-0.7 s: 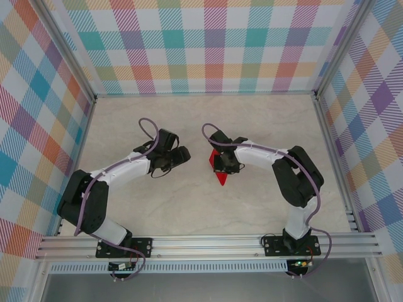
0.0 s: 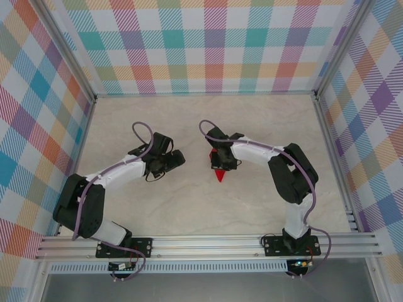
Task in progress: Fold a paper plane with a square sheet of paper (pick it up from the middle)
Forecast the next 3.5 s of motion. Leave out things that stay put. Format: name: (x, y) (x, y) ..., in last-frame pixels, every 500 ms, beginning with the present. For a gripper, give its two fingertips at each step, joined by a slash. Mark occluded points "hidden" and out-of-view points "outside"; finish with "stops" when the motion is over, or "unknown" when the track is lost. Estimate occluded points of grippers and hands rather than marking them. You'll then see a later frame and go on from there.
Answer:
red paper plane: (219, 162) (213, 152) (207, 142) stops
robot's left gripper: (164, 169)/(180, 160) (151, 172)/(170, 162) (150, 172)/(170, 162) (132, 151)/(154, 142) (110, 159)/(132, 151) (116, 154)/(137, 148) (127, 152)/(147, 149) (129, 149)/(150, 148)
robot's right gripper: (220, 167)/(221, 167) (208, 150)/(209, 150) (205, 149)/(211, 150) (226, 125)/(249, 128) (279, 150)/(301, 157) (275, 148)/(297, 152) (269, 145)/(290, 146) (268, 143)/(289, 145)

